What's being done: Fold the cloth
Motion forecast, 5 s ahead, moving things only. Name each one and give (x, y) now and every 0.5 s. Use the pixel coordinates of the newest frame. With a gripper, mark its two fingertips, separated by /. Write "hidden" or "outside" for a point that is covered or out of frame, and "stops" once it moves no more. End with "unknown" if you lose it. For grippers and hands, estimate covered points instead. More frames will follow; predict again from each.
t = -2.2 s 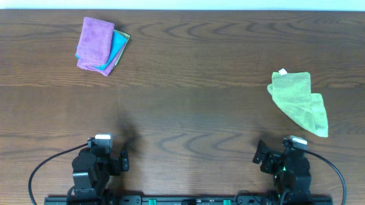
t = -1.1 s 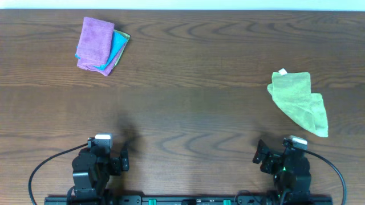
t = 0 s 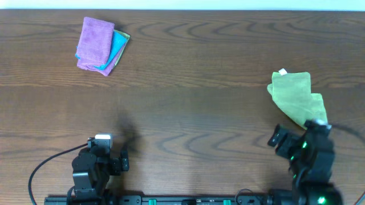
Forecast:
green cloth: (299, 101) (299, 101) (299, 101) (299, 101) (291, 98) (248, 87) (195, 88) (189, 84) (192, 76) stops
robot's right gripper: (279, 125)/(308, 138) (294, 77)/(324, 91) (281, 78)/(306, 88) (273, 84)/(291, 91) (279, 88)/(279, 88) (233, 78)/(233, 78) (176, 91)/(176, 91) (191, 61)/(192, 60) (196, 59)/(212, 56) (174, 84)/(188, 78) (172, 96)/(185, 91)

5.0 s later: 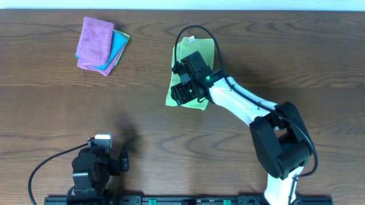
green cloth: (192, 74) (192, 74) (191, 75) (189, 79) (188, 81) (188, 81) (188, 81) (188, 81) (191, 80) (201, 88) (207, 93)
robot's right gripper: (172, 96)/(185, 91) (177, 98)/(185, 95) (177, 99)/(188, 94) (170, 110)/(184, 103) (174, 109)/(181, 106) (174, 110)/(182, 104) (178, 107)/(178, 107) (185, 92)/(185, 92) (216, 94)/(216, 94) (240, 110)/(240, 110) (245, 119)/(260, 124)

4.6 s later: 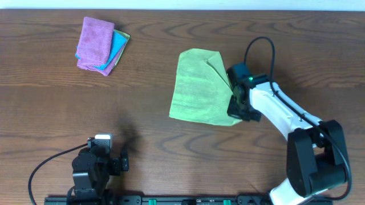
green cloth: (203, 89) (208, 94) (208, 94) (209, 95) (209, 95) (209, 95) (212, 94) (219, 92) (225, 91) stops
robot's left gripper: (99, 143)/(126, 145) (99, 143)/(126, 145) (99, 143)/(126, 145) (99, 143)/(126, 145) (99, 143)/(126, 145) (99, 143)/(126, 145) (99, 143)/(126, 145) (99, 143)/(126, 145) (99, 143)/(126, 145) (101, 140)/(127, 141) (113, 126)/(137, 124)
robot's right gripper: (243, 117)/(243, 117) (244, 116)/(260, 122) (218, 72)/(234, 73) (209, 71)/(223, 69) (211, 71)/(223, 70) (215, 70)/(215, 70) (236, 68)/(236, 68) (272, 68)/(274, 68) (268, 77)/(284, 83) (262, 111)/(275, 122) (260, 121)/(268, 134)

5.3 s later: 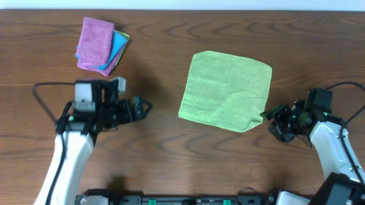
green cloth: (226, 91) (226, 91) (226, 91) (226, 91) (226, 91) (226, 91) (225, 92) (220, 96) (212, 99) (209, 88) (207, 84)
robot's left gripper: (131, 111)/(152, 107) (152, 107)/(166, 94) (165, 107)/(179, 94) (167, 109)/(182, 96) (170, 114)/(186, 102) (179, 116)/(196, 105) (191, 113)/(191, 113) (184, 126)/(185, 126) (184, 125)/(185, 125) (179, 99)/(180, 99) (173, 79)/(173, 79)
robot's right gripper: (262, 115)/(269, 127) (260, 112)/(264, 125) (256, 114)/(260, 126) (251, 114)/(254, 124) (251, 124)/(251, 124) (251, 124)/(251, 124) (250, 124)/(250, 124) (248, 130)/(248, 130) (252, 119)/(252, 119) (246, 86)/(246, 86) (240, 72)/(240, 72)

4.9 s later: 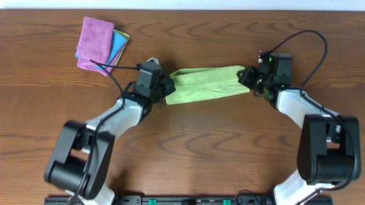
green cloth: (207, 84) (209, 81) (210, 81) (210, 81) (210, 81) (210, 81) (209, 81) (203, 78) (193, 77) (188, 78) (185, 79)
robot's left gripper: (172, 81)/(172, 81) (175, 73)/(176, 73) (163, 75)/(178, 69) (180, 59)/(180, 59) (185, 74)/(185, 74) (185, 75)/(185, 75) (185, 75)/(185, 75) (185, 75)/(185, 75) (185, 75)/(185, 75) (176, 67)/(177, 67) (166, 64)/(166, 64)
robot's right gripper: (240, 73)/(240, 73) (243, 75)/(243, 75) (247, 73)/(257, 79) (249, 74)/(264, 83) (243, 77)/(257, 85) (240, 76)/(251, 82) (243, 77)/(243, 77) (222, 65)/(222, 65) (195, 68)/(195, 68) (190, 67)/(190, 67) (174, 70)/(179, 71)

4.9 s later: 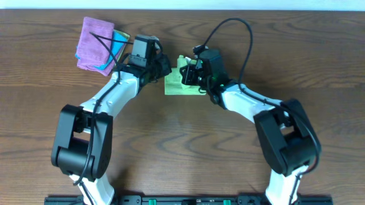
green cloth: (185, 79) (184, 78) (184, 77) (184, 77) (184, 77) (184, 77) (184, 77) (184, 77) (185, 74) (167, 50) (111, 13)
robot's left gripper: (169, 64)/(170, 64) (152, 58)/(152, 58) (149, 59)/(150, 59) (144, 83)/(163, 72) (152, 95)/(168, 81) (162, 96)/(179, 82) (166, 94)/(182, 79) (165, 95)/(181, 79) (170, 88)/(179, 80) (157, 36)/(158, 36) (98, 5)/(99, 4)
robot's right gripper: (179, 70)/(181, 70) (159, 75)/(169, 75) (177, 53)/(185, 54) (191, 64)/(214, 66) (249, 81)/(275, 79) (259, 114)/(287, 115) stops

